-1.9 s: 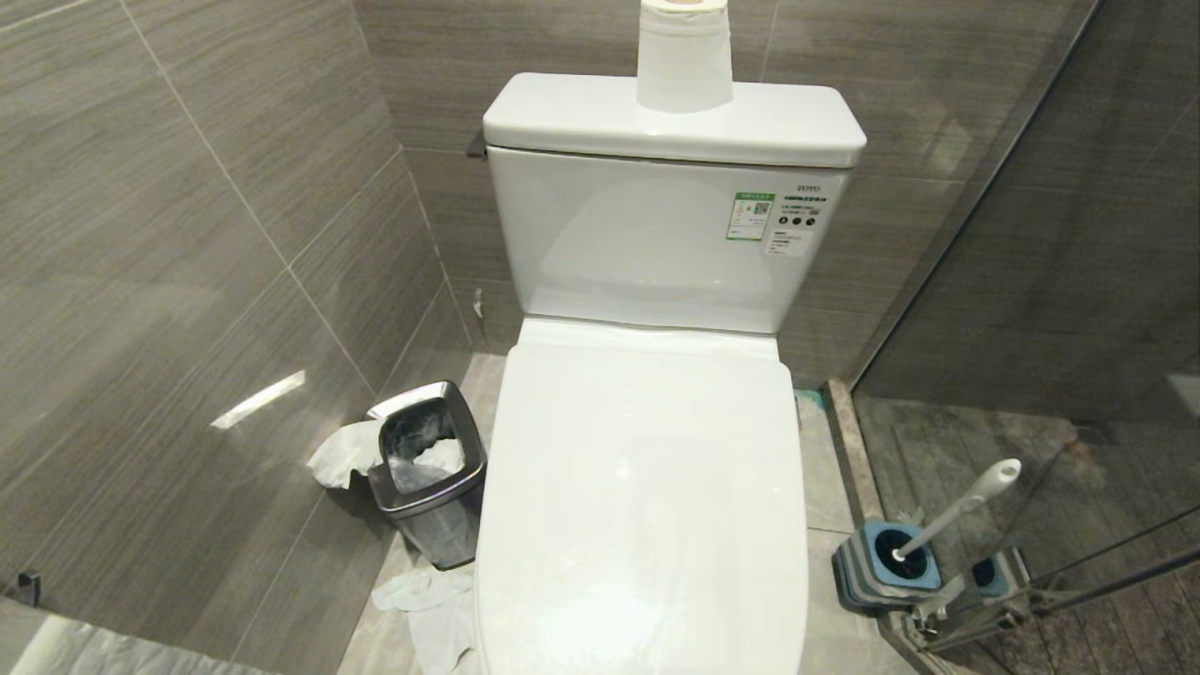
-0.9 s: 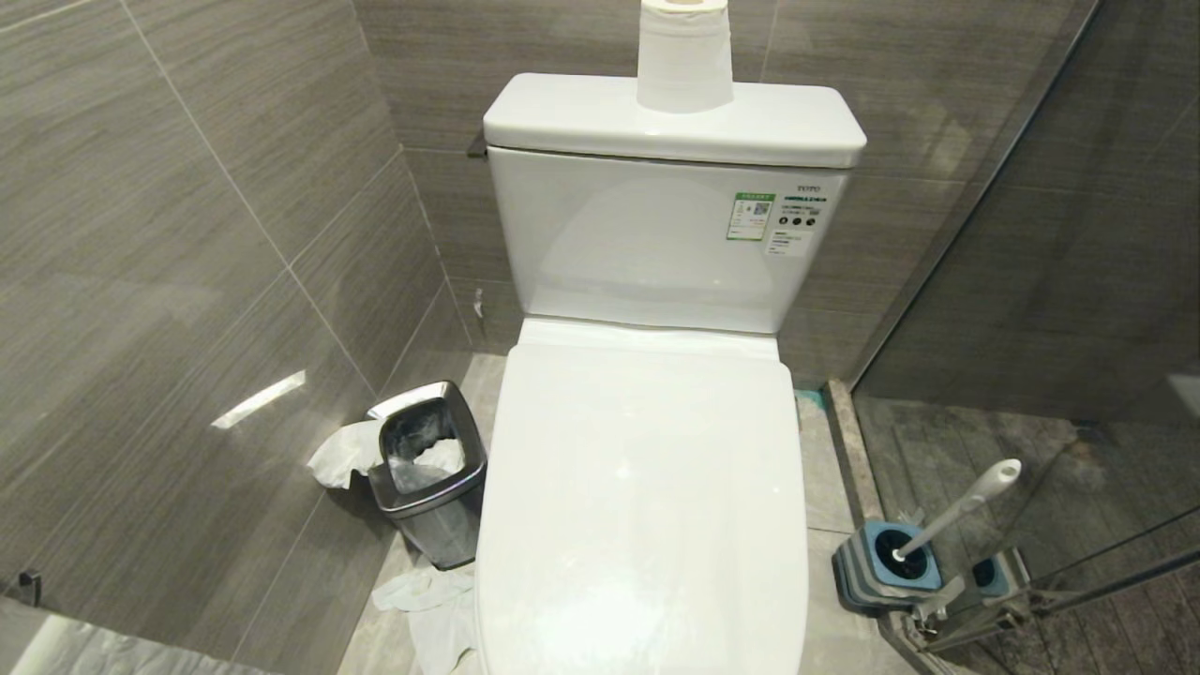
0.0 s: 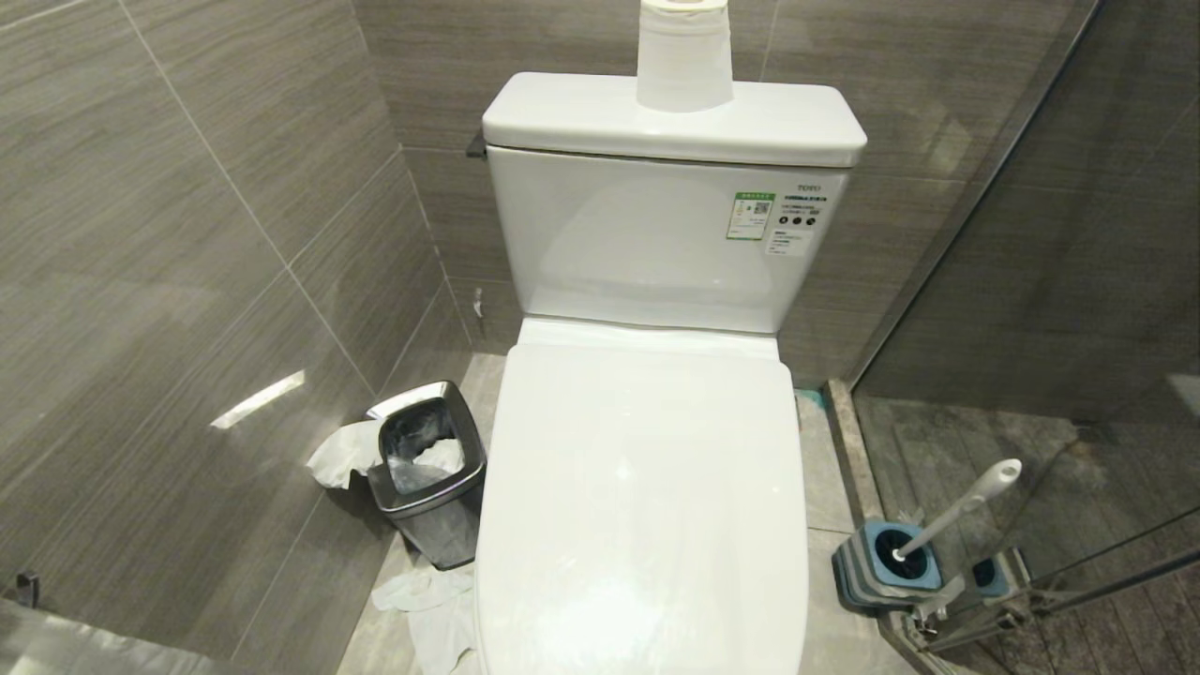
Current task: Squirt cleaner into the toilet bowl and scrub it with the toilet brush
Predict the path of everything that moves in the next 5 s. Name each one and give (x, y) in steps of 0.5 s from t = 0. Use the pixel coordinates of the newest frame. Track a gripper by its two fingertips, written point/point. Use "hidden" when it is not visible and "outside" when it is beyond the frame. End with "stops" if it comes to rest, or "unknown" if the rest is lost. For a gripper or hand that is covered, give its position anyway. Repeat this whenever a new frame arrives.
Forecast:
robot's left gripper: outside (174, 315)/(177, 316) (306, 334)/(308, 335) (372, 409)/(374, 410) (414, 432)/(415, 432) (435, 461)/(436, 461) (437, 502)/(441, 500) (435, 522)/(452, 508) (453, 546)/(474, 534) (457, 559)/(485, 549) (468, 573)/(498, 565)

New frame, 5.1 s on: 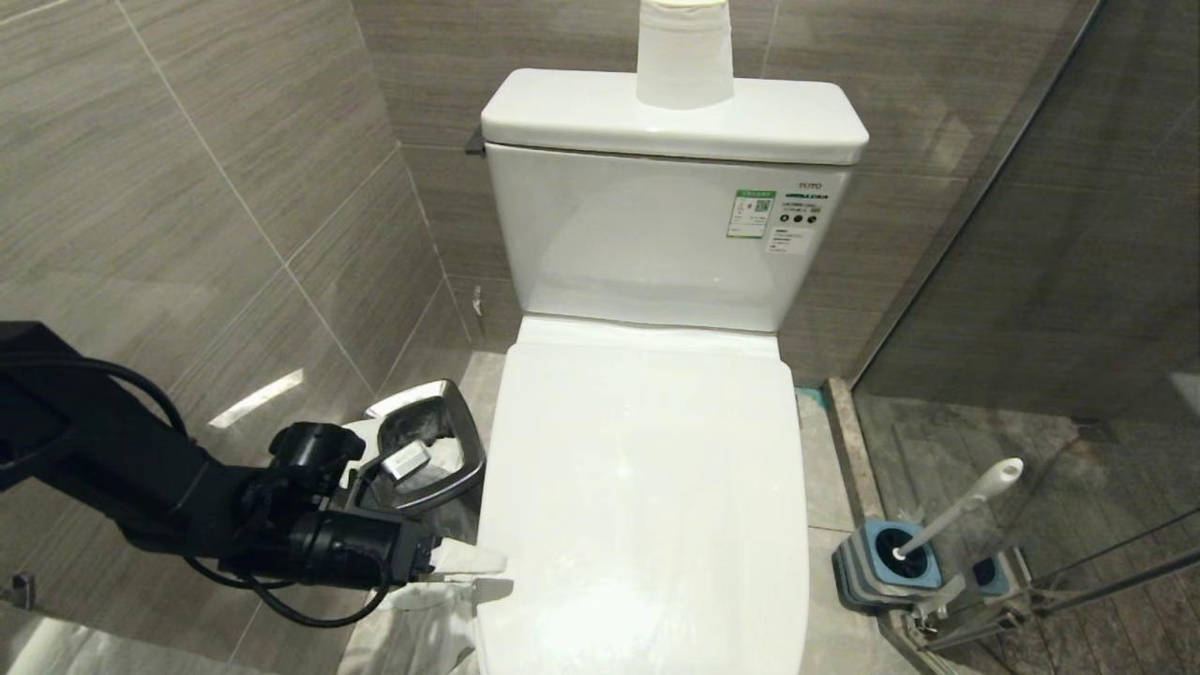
white toilet lid with seat: (643, 538) (643, 538) (645, 539) (649, 541) (651, 545) (652, 548) (653, 549) (655, 543) (658, 535) (661, 512) (664, 472)
robot's left gripper: (471, 575)/(502, 568) (473, 579)/(507, 574) (487, 583)/(521, 586) (510, 595)/(546, 607) (537, 611)/(551, 614) (531, 589)/(535, 589) (511, 558)/(506, 556) (503, 550)/(488, 547) (500, 546)/(476, 544) (490, 513)/(454, 504) (482, 463)/(442, 443)

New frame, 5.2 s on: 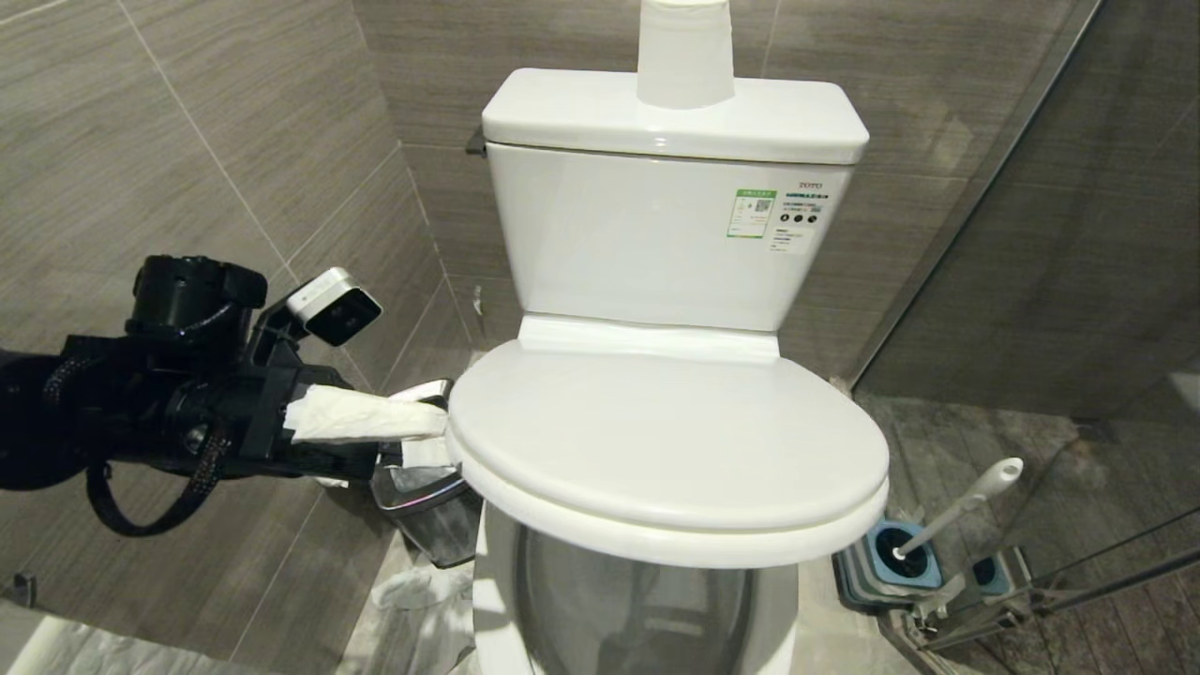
white toilet lid with seat: (666, 454) (672, 381) (676, 308) (677, 245) (679, 191) (675, 174) (671, 157) stops
robot's left gripper: (482, 445)/(442, 417) (487, 382)/(449, 348) (498, 334)/(464, 299) (489, 278)/(460, 250) (498, 243)/(485, 221) (519, 230)/(529, 219) (529, 207)/(562, 200) (533, 198)/(576, 195) (531, 200)/(575, 190) (520, 157)/(547, 86) (480, 121)/(496, 7)

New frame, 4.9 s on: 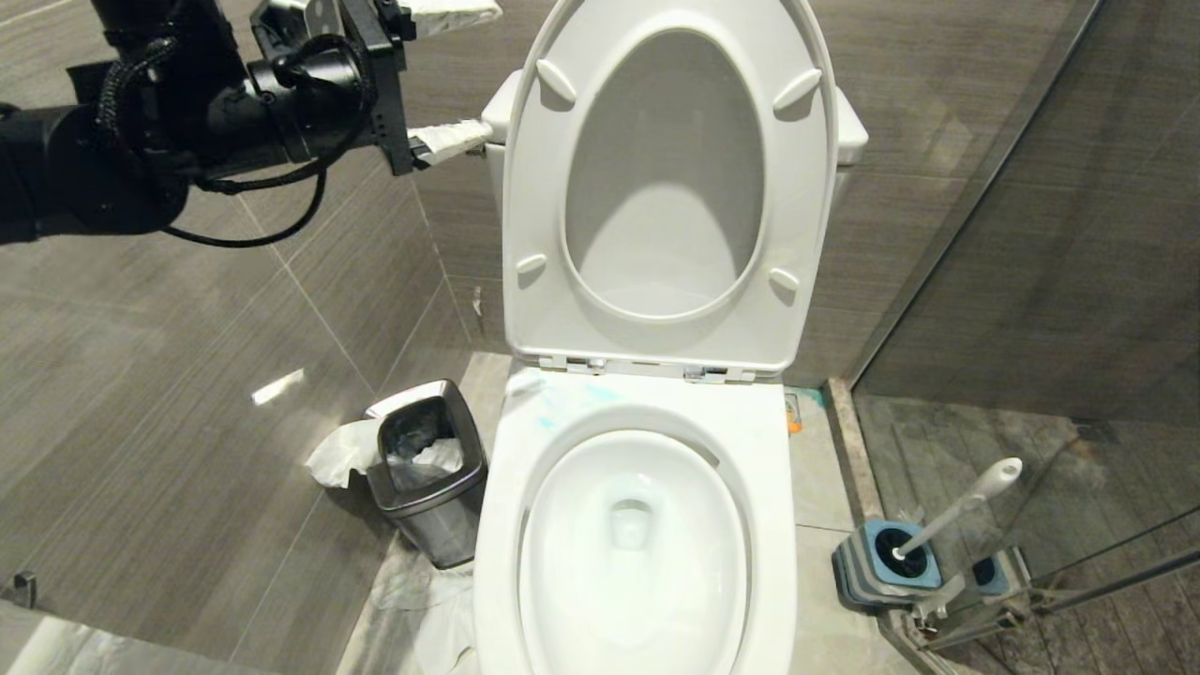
robot's left gripper: (488, 123)/(500, 6) (409, 108)/(465, 67) (324, 60)/(406, 38) outside outside outside stops

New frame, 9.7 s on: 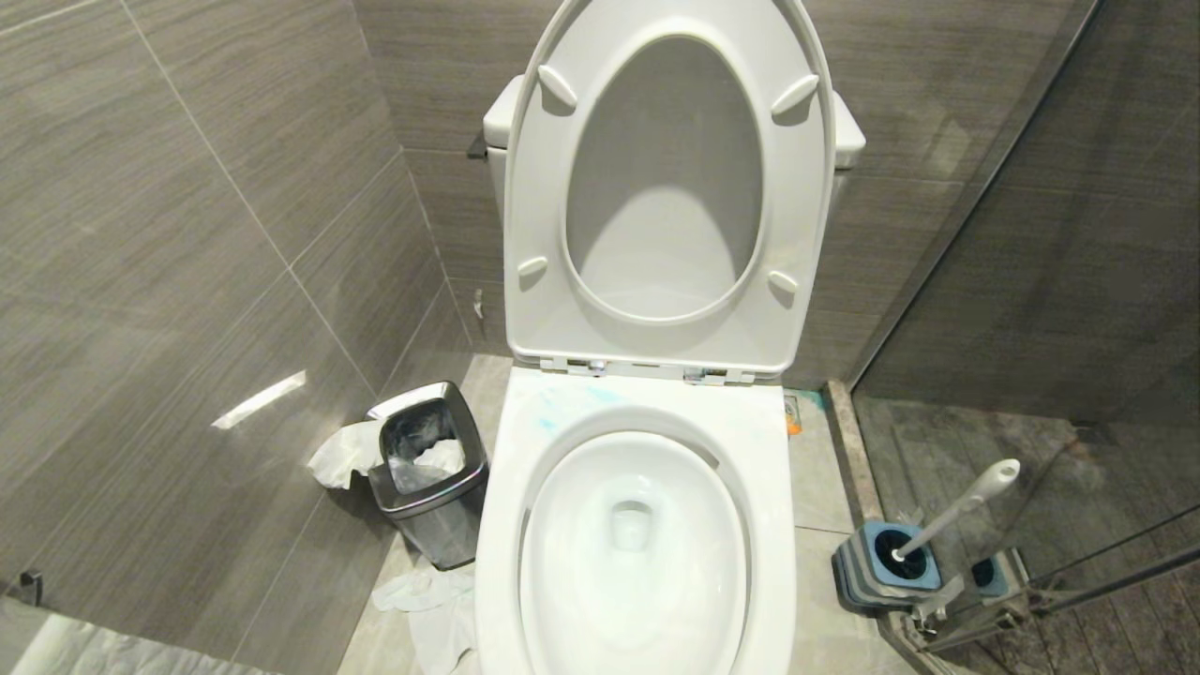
white toilet lid with seat: (668, 159) (668, 159) (670, 151) (674, 136) (691, 92) (711, 51) (733, 22) (745, 9) stops

